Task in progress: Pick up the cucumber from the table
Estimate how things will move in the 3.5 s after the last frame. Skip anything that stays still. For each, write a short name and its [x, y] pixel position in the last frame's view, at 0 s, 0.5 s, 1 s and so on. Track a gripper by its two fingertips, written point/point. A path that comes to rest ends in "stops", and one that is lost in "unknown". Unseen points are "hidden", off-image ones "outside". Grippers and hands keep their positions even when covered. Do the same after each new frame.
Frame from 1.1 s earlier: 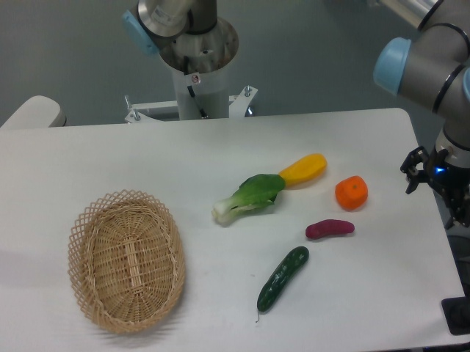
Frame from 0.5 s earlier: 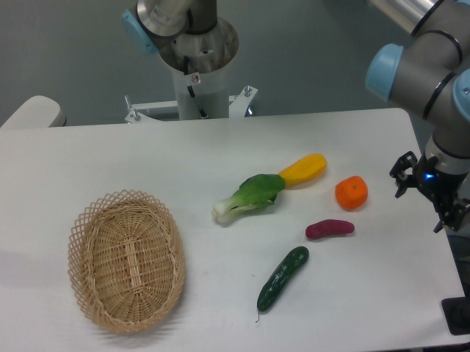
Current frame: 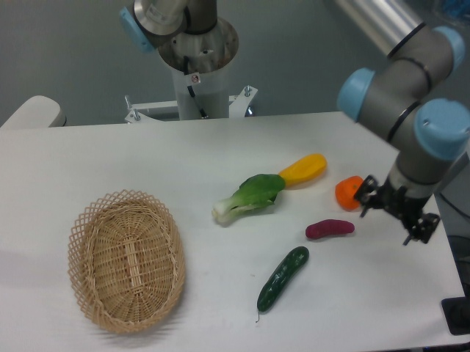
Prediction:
dark green cucumber: [283, 279] [283, 279] [283, 279] [283, 279] [286, 278] [296, 275] [334, 256] [376, 227]
gripper: [406, 238]/[367, 213] [360, 257]/[319, 242] [316, 272]/[279, 254] [299, 277]/[264, 258] [289, 274]/[276, 267] [303, 271]/[295, 266] [333, 263]/[324, 258] [389, 221]/[380, 216]

